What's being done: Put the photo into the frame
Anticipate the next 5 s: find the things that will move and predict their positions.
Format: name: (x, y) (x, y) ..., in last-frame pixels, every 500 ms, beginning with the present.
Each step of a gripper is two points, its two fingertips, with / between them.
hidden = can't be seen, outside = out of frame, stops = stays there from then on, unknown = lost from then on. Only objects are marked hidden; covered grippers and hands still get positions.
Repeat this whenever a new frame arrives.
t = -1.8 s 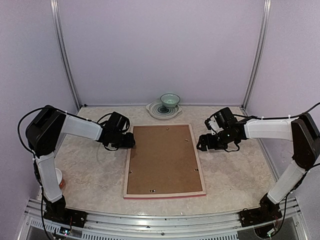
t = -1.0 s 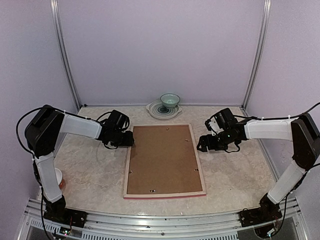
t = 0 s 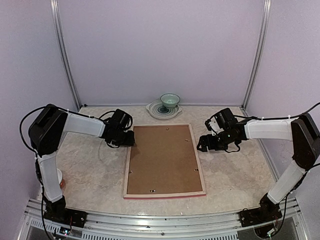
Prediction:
robot's left gripper: (125, 142)/(134, 142) (126, 142)/(134, 142) (127, 143)/(134, 142) (126, 143)/(134, 143) (126, 143)/(132, 143) (126, 143)/(132, 143) (118, 142)/(128, 141) (118, 141)/(130, 139) (121, 143)/(129, 140) stops
robot's right gripper: (198, 148)/(212, 147) (198, 148)/(212, 147) (199, 148)/(213, 147) (198, 148)/(213, 147) (198, 147)/(212, 147) (198, 147)/(213, 147) (198, 147)/(212, 146) (191, 139)/(205, 139) (186, 137)/(198, 136) (186, 139)/(198, 137) (184, 140)/(196, 138)

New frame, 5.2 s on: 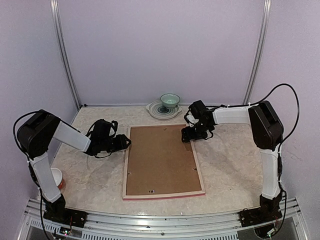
robot's left gripper: (122, 145)/(130, 142) (122, 144)/(130, 142) (122, 144)/(130, 142) (123, 145)/(130, 142) (123, 145)/(131, 142) (123, 144)/(131, 142) (123, 144)/(130, 141) (123, 144)/(130, 141) (123, 144)/(131, 141) (123, 143)/(132, 140) (128, 143)/(138, 140)
robot's right gripper: (183, 141)/(195, 138) (183, 140)/(195, 138) (186, 138)/(197, 137) (188, 138)/(198, 137) (188, 137)/(199, 136) (187, 138)/(196, 137) (188, 139)/(194, 138) (186, 133)/(196, 132) (181, 134)/(194, 131) (186, 152)/(202, 149) (185, 159)/(200, 156)

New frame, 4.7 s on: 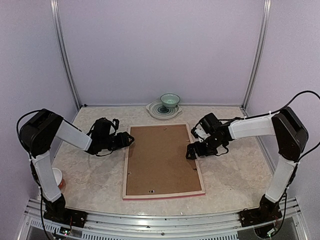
wooden picture frame: (162, 160) (163, 161) (163, 165) (166, 164) (167, 164) stops
robot's left gripper: (124, 143)/(134, 139) (130, 143)/(141, 140) (135, 141)/(146, 139) (146, 137)/(157, 134) (141, 137)/(154, 132) (123, 139)/(137, 131) (109, 164)/(125, 156) (107, 183)/(124, 176) (115, 182)/(132, 175) (117, 179)/(134, 172) (113, 171)/(130, 164)
robot's right gripper: (186, 157)/(202, 154) (184, 162)/(199, 158) (185, 174)/(200, 170) (188, 178)/(203, 174) (193, 166)/(209, 162) (198, 131)/(215, 131) (199, 127)/(215, 129) (197, 126)/(212, 128) (195, 131)/(209, 133) (195, 136)/(209, 138) (200, 145)/(214, 148)

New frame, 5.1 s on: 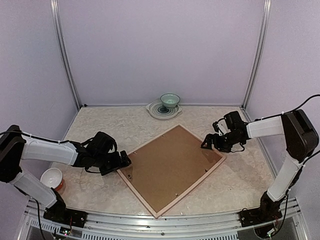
wooden picture frame: (169, 164) (170, 159) (166, 155) stops
robot's left gripper: (114, 169)/(131, 162) (118, 153)/(134, 147) (121, 140)/(136, 133) (119, 140)/(134, 134) (116, 149)/(132, 144) (113, 150)/(126, 146) (114, 150)/(126, 146) (114, 149)/(126, 145) (115, 149)/(126, 146) stops
robot's right gripper: (201, 146)/(215, 149) (202, 149)/(216, 151) (199, 153)/(214, 155) (199, 156)/(214, 159) stops

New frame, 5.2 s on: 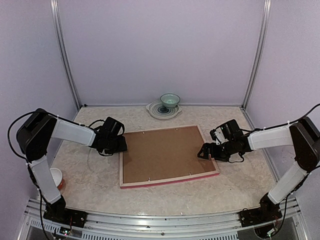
robot's left gripper: (117, 149)/(126, 147) (118, 149)/(126, 147) (118, 148)/(124, 147) (119, 148)/(121, 147) (117, 147)/(120, 147) (115, 148)/(123, 146) (117, 150)/(124, 148) (117, 149)/(122, 148) (117, 148)/(121, 147) (115, 149)/(121, 147) (106, 150)/(121, 146)

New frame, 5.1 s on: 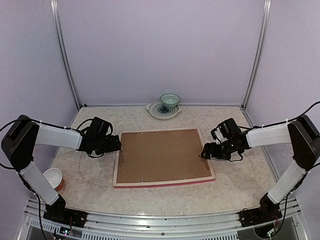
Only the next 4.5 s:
robot's right gripper: (201, 156)/(215, 156) (199, 154)/(212, 154) (198, 155)/(211, 154) (199, 154)/(210, 154) (199, 156)/(210, 155) (200, 155)/(207, 154) stops

